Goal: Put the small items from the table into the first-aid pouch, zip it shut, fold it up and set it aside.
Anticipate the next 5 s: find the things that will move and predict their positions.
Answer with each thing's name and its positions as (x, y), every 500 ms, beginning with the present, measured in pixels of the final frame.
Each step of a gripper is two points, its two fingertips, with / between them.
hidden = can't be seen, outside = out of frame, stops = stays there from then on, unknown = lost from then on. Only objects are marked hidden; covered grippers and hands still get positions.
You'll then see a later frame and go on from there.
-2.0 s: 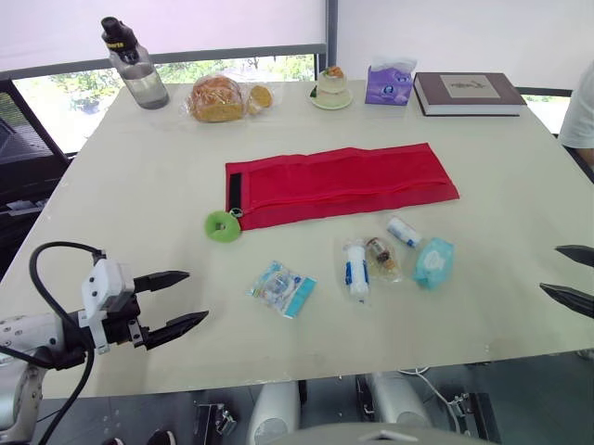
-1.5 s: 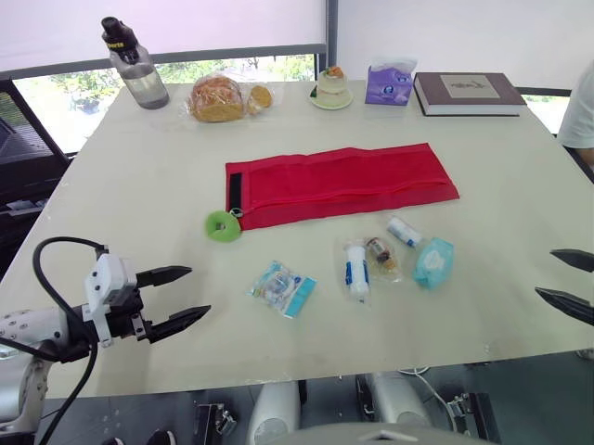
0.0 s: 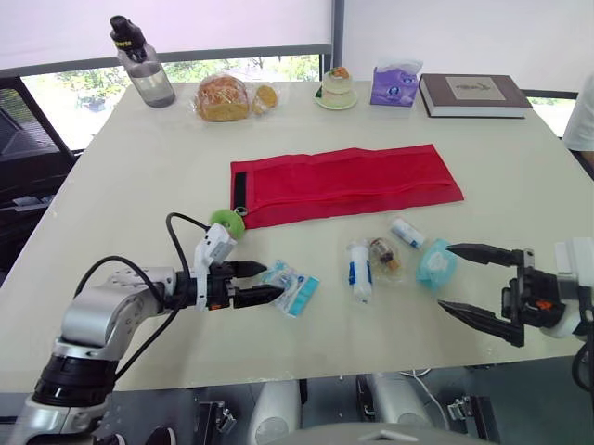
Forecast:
red first-aid pouch: (340, 185) (340, 185) (340, 185) (340, 185) (340, 185) (340, 185) (340, 185) (343, 182) (359, 184) (379, 186) (389, 188)
clear packet with blue strip: (287, 288) (292, 304) (300, 253) (338, 210) (343, 207) (342, 206) (362, 215) (369, 216) (362, 218) (351, 222) (342, 224)
left gripper: (267, 268)/(284, 290) (278, 291)/(282, 295) (286, 240)/(290, 244) (327, 193)/(330, 197) (330, 188)/(335, 194) (313, 170)/(332, 202) (253, 172)/(270, 205) (252, 178)/(267, 201) (277, 188)/(288, 203) (307, 198)/(312, 206) (324, 205)/(327, 209)
right gripper: (445, 248)/(437, 301) (448, 247)/(438, 301) (419, 203)/(402, 246) (353, 183)/(329, 209) (344, 204)/(342, 209) (345, 203)/(342, 208) (367, 215)/(363, 218) (374, 215)/(371, 219) (365, 218)/(361, 221) (352, 221)/(348, 224) (341, 222)/(338, 226)

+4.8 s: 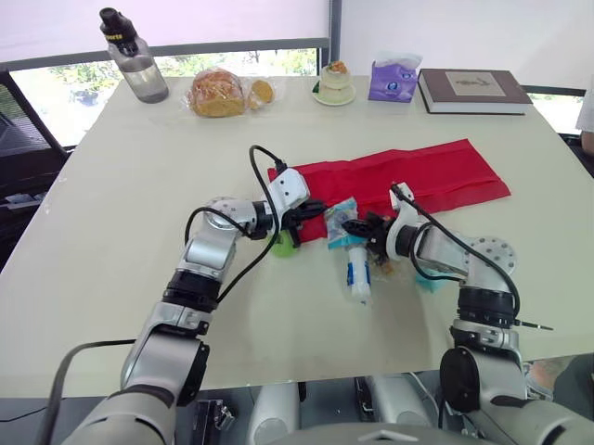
red first-aid pouch: (391, 187) (386, 188) (382, 188) (368, 184) (367, 184) (365, 184) (361, 182) (344, 188) (331, 187) stops
clear packet with blue strip: (344, 223) (338, 224) (329, 208) (318, 205) (314, 203) (309, 199) (303, 194) (273, 194) (257, 183) hidden hidden
brown item in clear wrapper: (382, 260) (374, 261) (373, 252) (370, 251) (373, 250) (374, 248) hidden (370, 242) stops
left gripper: (324, 204)/(327, 208) (325, 208)/(329, 210) (324, 215)/(328, 219) (317, 217)/(321, 220) (316, 215)/(320, 219) (315, 214)/(319, 217) (315, 213)/(319, 216) (275, 212)/(279, 215) (254, 198)/(260, 213) (284, 175)/(294, 204) (306, 170)/(318, 201)
right gripper: (344, 222)/(341, 226) (337, 222)/(333, 225) (334, 210)/(330, 213) (334, 210)/(331, 214) (325, 212)/(322, 216) (318, 210)/(315, 213) (320, 202)/(317, 205) (354, 188)/(351, 192) (430, 189)/(406, 219) (456, 187)/(425, 223) (462, 188)/(428, 223)

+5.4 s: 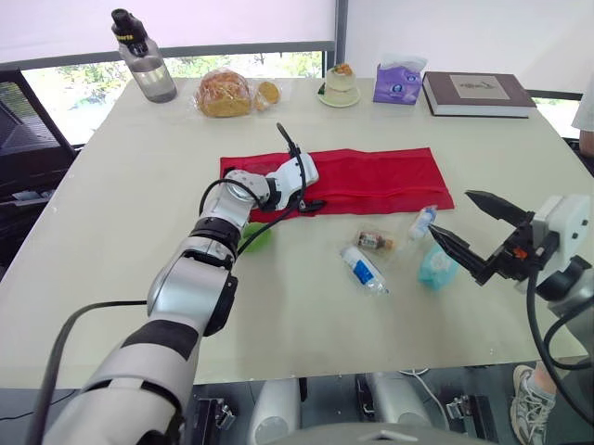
red first-aid pouch: (336, 184) (338, 182) (346, 186) (345, 189) (344, 191) (343, 193) (340, 192) (339, 193) (343, 196) (343, 195) (347, 194)
clear packet with blue strip: (261, 176) (262, 173) hidden hidden hidden (265, 184) (262, 183) (262, 184) (265, 186) (265, 186) (271, 186)
large white bandage roll: (364, 270) (364, 270) (364, 270) (364, 270) (364, 270) (364, 270) (364, 269) (364, 268) (364, 267) (363, 261) (369, 222)
small white bandage roll: (423, 222) (424, 223) (425, 223) (428, 227) (431, 230) (434, 233) (434, 233) (435, 233) (436, 234) (436, 234) hidden
left gripper: (313, 176)/(327, 203) (321, 190)/(325, 194) (331, 187)/(336, 191) (330, 190)/(335, 194) (329, 193)/(334, 197) (328, 196)/(332, 199) (324, 195)/(328, 198) (324, 200)/(328, 203) (328, 203)/(332, 206) (329, 201)/(332, 204) (335, 194)/(339, 197)
right gripper: (465, 192)/(428, 225) (464, 190)/(427, 223) (460, 191)/(424, 224) (498, 193)/(470, 233) (536, 195)/(515, 242) (575, 197)/(561, 251) (455, 238)/(435, 280) (388, 264)/(366, 294) (383, 271)/(367, 289) (376, 276)/(373, 281) (380, 238)/(376, 243)

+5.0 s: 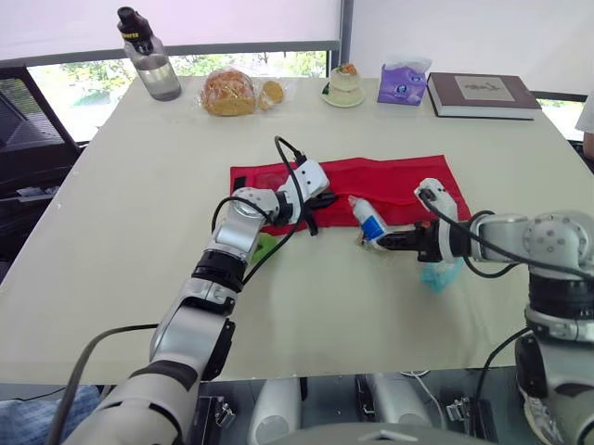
red first-aid pouch: (347, 194) (356, 195) (357, 195) (362, 197) (362, 197) (363, 197) (364, 197) (364, 197) (363, 197) (359, 195) (354, 192)
clear packet with blue strip: (271, 186) (279, 191) (280, 192) (283, 194) (283, 194) (284, 194) (285, 194) (285, 194) (283, 193) (279, 191) (275, 188)
large white bandage roll: (369, 222) (368, 215) (358, 204) (349, 196) (350, 197) (354, 198) (356, 198) (351, 190) (348, 187) (344, 185) (339, 183)
left gripper: (335, 194)/(339, 197) (351, 195)/(355, 198) (352, 196)/(356, 199) (356, 197)/(360, 201) (355, 197)/(359, 201) (357, 198)/(362, 201) (359, 199)/(364, 203) (358, 201)/(362, 205) (354, 200)/(359, 203) (347, 197)/(352, 200) (339, 193)/(344, 197)
right gripper: (380, 238)/(376, 243) (376, 228)/(373, 232) (364, 215)/(361, 219) (352, 206)/(349, 210) (349, 207)/(346, 211) (366, 213)/(363, 217) (373, 215)/(369, 219) (362, 205)/(359, 208) (370, 204)/(368, 207) outside outside

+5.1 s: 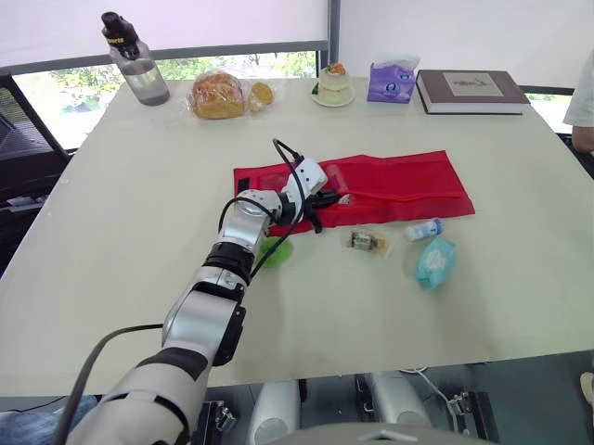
small white bandage roll: (424, 230) (424, 230) (426, 231) (426, 230) (425, 232) (404, 206) (387, 201) (393, 213) (393, 221) (389, 220) (379, 206)
left gripper: (338, 193)/(343, 197) (339, 193)/(343, 197) (342, 194)/(347, 197) (343, 195)/(347, 197) (341, 195)/(346, 197) (342, 195)/(346, 197) (344, 196)/(348, 198) (343, 196)/(348, 198) (343, 196)/(348, 198) (345, 196)/(350, 199) (349, 198)/(354, 201)
right gripper: outside (563, 198)/(558, 242) (472, 198)/(470, 237) (434, 200)/(435, 238) (436, 219)/(435, 231) (417, 202)/(415, 208) (403, 208)/(400, 212) (417, 196)/(407, 220) (407, 210)/(400, 227) (397, 214)/(392, 226) (386, 205)/(383, 212)

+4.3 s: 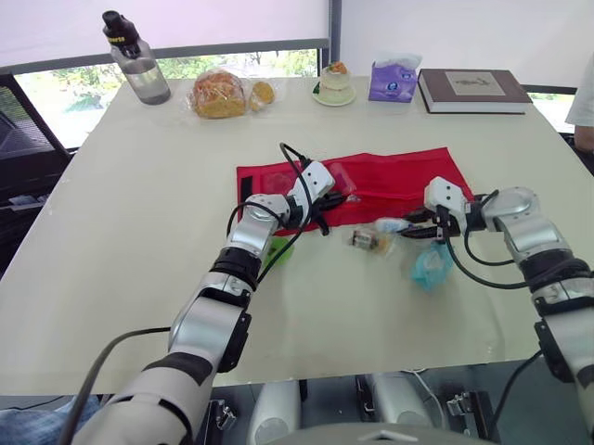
red first-aid pouch: (355, 189) (354, 191) (354, 193) (354, 194) (356, 195) (357, 195) (358, 195) (357, 194) (343, 187) (338, 184) (338, 184)
clear packet with blue strip: (278, 186) (278, 192) (279, 196) (280, 199) (281, 199) (281, 200) (282, 201) (279, 199) (266, 190) (261, 186) (261, 186)
large white bandage roll: (343, 182) (342, 184) (340, 186) (339, 187) (341, 187) (342, 188) (343, 189) (341, 188) (327, 181) (321, 178) (321, 178)
small white bandage roll: (393, 225) (383, 211) (373, 199) (362, 195) (359, 189) (359, 186) (359, 185) (355, 183) (341, 178) (335, 175) (335, 175)
left gripper: (343, 196)/(348, 198) (348, 198)/(352, 200) (351, 200)/(356, 202) (352, 201)/(357, 204) (353, 202)/(358, 205) (354, 204)/(359, 206) (354, 205)/(359, 208) (351, 205)/(355, 208) (332, 195)/(337, 198) (325, 192)/(329, 195) (326, 193)/(331, 197)
right gripper: (402, 218)/(396, 232) (391, 209)/(387, 217) (379, 201)/(376, 205) (368, 199)/(365, 203) (363, 196)/(360, 201) (364, 199)/(361, 204) (366, 203)/(362, 209) (389, 205)/(384, 215) (497, 198)/(486, 229) (544, 200)/(537, 246) (473, 212)/(466, 258)

